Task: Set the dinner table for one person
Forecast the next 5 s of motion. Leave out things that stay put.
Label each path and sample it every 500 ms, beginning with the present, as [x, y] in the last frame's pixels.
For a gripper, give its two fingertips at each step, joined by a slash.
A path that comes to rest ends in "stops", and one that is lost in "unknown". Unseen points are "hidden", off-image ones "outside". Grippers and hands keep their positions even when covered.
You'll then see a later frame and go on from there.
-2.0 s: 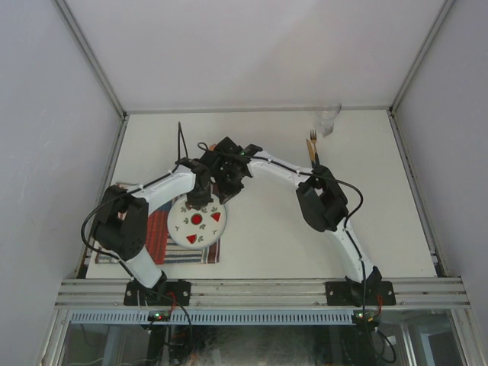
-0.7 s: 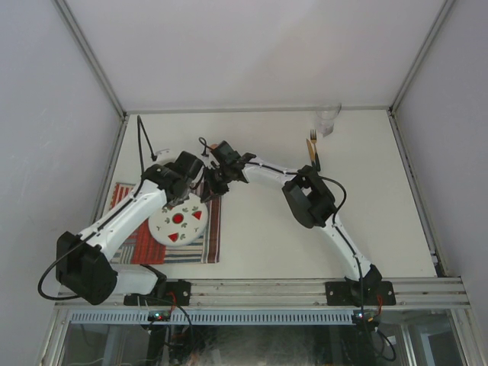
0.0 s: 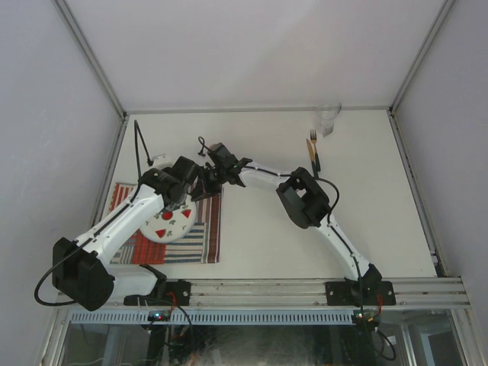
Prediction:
robot's left gripper: [165, 206]/[165, 206] [164, 206]/[164, 206] [163, 206]/[163, 206] [163, 206]/[163, 206] [163, 206]/[163, 206] [163, 206]/[163, 206] [163, 204]/[171, 201] [170, 185]/[195, 179] [154, 190]/[178, 181] [157, 178]/[179, 172] [165, 194]/[179, 191]
robot's right gripper: [192, 201]/[193, 201] [187, 203]/[188, 203] [187, 203]/[188, 203] [190, 206]/[190, 206] [189, 208]/[190, 208] [190, 212]/[195, 213] [204, 192]/[213, 192] [272, 138]/[286, 136] [243, 180]/[259, 174] [231, 180]/[244, 177] [241, 186]/[245, 185]

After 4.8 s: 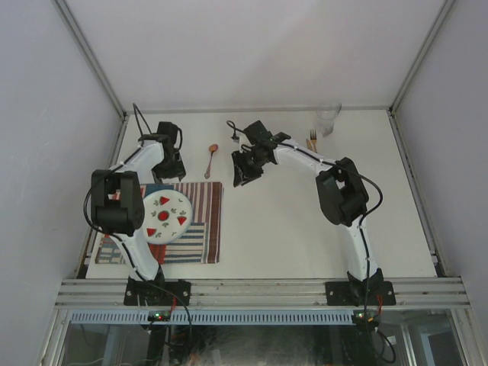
watermelon-pattern plate: [163, 217] [163, 217] [157, 218] [153, 216] [155, 214] [158, 216] [160, 219] stops
robot's left gripper: [164, 184]/[178, 180] [167, 195]/[179, 191] [173, 196]/[175, 194] [176, 197]/[176, 197] [182, 201]/[182, 201] [186, 208]/[186, 208] [189, 212]/[189, 212] [187, 214]/[194, 212] [180, 202]/[199, 196] [176, 180]/[196, 174] [172, 187]/[193, 181]
robot's right gripper: [236, 184]/[242, 183] [242, 185]/[246, 185] [244, 188]/[247, 187] [244, 189]/[247, 188] [245, 188]/[247, 188] [245, 189]/[246, 189] [246, 192]/[247, 192] [245, 195]/[250, 194] [243, 148]/[255, 145] [331, 104]/[355, 109] [319, 118]/[340, 121]

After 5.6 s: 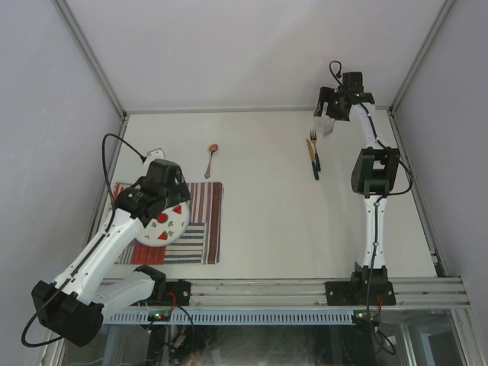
clear drinking glass: [326, 122] [326, 122] [326, 122] [326, 122] [321, 123] [314, 125] [297, 134] [279, 145] [262, 157] [242, 171] [225, 183]
robot's left gripper: [165, 199]/[185, 192] [165, 199]/[185, 192] [166, 200]/[186, 193] [166, 203]/[186, 196] [167, 205]/[186, 198] [169, 207]/[187, 200] [175, 206]/[184, 202] [177, 206]/[186, 202] [177, 199]/[186, 196] [177, 195]/[185, 192] [177, 195]/[185, 192]
robot's right gripper: [315, 115]/[335, 118] [313, 109]/[332, 112] [302, 103]/[322, 104] [301, 113]/[319, 114] [307, 118]/[314, 119] [305, 120]/[306, 120] [288, 123]/[289, 123] [270, 133]/[271, 133] [253, 149]/[254, 149] [230, 170]/[231, 169] [214, 175]/[215, 175]

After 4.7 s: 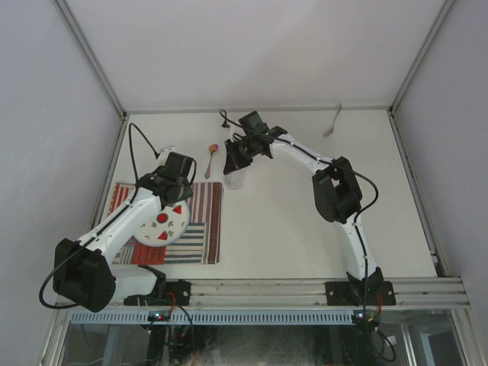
clear drinking glass: [235, 176] [220, 187] [215, 190] [210, 195] [211, 195] [209, 194] [214, 191] stops
robot's left gripper: [177, 195]/[185, 192] [177, 195]/[185, 192] [176, 195]/[184, 192] [172, 207]/[181, 204] [172, 208]/[181, 205] [175, 202]/[185, 199] [188, 184]/[201, 181] [183, 183]/[197, 179] [187, 185]/[201, 182] [193, 192]/[202, 191] [200, 188]/[200, 188]
robot's right gripper: [224, 173]/[225, 173] [212, 179]/[213, 178] [206, 186]/[206, 185] [197, 198]/[198, 198] [199, 203]/[205, 200] [187, 180]/[196, 175] [266, 146]/[277, 144] [263, 159]/[274, 157] [271, 158]/[281, 157] [274, 162]/[285, 161] [275, 162]/[282, 161]

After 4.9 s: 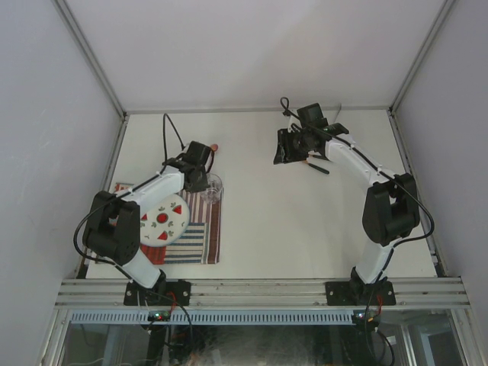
clear drinking glass: [211, 189] [209, 188] [206, 186] [197, 183] [203, 186] stops
robot's left gripper: [200, 189]/[200, 189] [198, 188]/[198, 188] [195, 187]/[195, 187] [188, 185]/[188, 185] [193, 188]/[193, 188] [188, 192]/[188, 192] [192, 191]/[192, 191] [191, 191]/[195, 190] [186, 191]/[199, 188] [178, 185]/[196, 179] [174, 156]/[195, 151]
robot's right gripper: [275, 162]/[283, 161] [273, 162]/[279, 161] [271, 161]/[276, 160] [268, 163]/[274, 162] [265, 165]/[271, 164] [259, 169]/[264, 168] [259, 169]/[265, 168] [256, 168]/[266, 167] [256, 168]/[270, 166] [273, 152]/[289, 148] [297, 169]/[316, 168]

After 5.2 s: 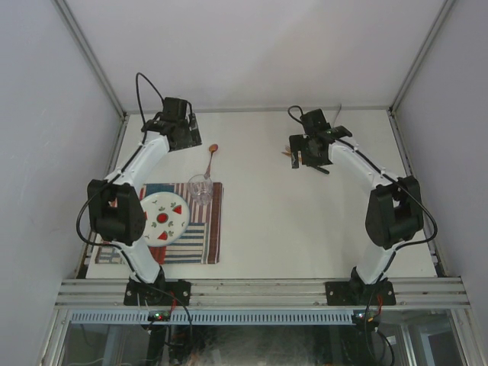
silver fork: [334, 121] [334, 121] [334, 121] [334, 121] [334, 121] [324, 121] [285, 130] [262, 152] [258, 178] [260, 188] [267, 185]
robot's left gripper: [176, 147]/[196, 143] [161, 177]/[183, 172] [156, 189]/[177, 181] [147, 196]/[169, 188] [142, 203]/[165, 195] [143, 206]/[165, 197] [149, 202]/[171, 193] [152, 205]/[173, 196] [153, 203]/[174, 195] [155, 188]/[176, 181] [185, 169]/[206, 167]
robot's right gripper: [298, 166]/[320, 164] [310, 146]/[330, 143] [335, 126]/[356, 128] [316, 133]/[335, 137] [320, 127]/[336, 134] [328, 133]/[328, 133] [295, 141]/[296, 142] [281, 155]/[282, 155] [273, 185]/[273, 185] [282, 200]/[283, 200] [289, 195]/[289, 195]

